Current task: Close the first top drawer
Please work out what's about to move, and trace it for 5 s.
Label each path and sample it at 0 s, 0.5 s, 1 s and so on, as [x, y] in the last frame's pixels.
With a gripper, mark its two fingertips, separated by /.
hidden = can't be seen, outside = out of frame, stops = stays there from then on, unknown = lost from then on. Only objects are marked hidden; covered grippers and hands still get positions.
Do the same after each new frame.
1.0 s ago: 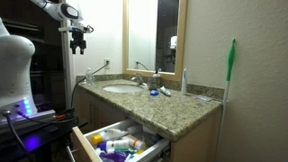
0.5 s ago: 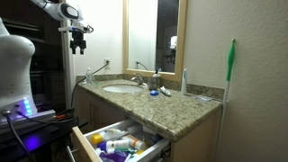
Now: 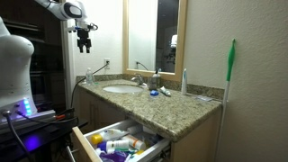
black two-finger gripper: [81, 53]/[88, 53] [104, 53]/[107, 54] [108, 49]/[109, 50] [111, 57]/[117, 59] [103, 72]/[115, 76] [100, 86]/[114, 92] [93, 102]/[110, 107] [75, 119]/[100, 121] [57, 135]/[90, 135] [59, 149]/[89, 152] [50, 152]/[83, 154]

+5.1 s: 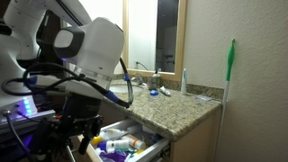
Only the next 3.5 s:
wooden drawer with toiletries: [120, 147] [120, 147] [120, 147] [122, 146] [131, 145] [138, 144] [143, 142] [147, 141]
black two-finger gripper: [47, 152]/[81, 153] [50, 152]/[82, 154] [52, 152]/[84, 155] [60, 151]/[90, 154] [78, 150]/[106, 150] [94, 149]/[120, 146] [105, 154]/[126, 141] [116, 157]/[132, 136]

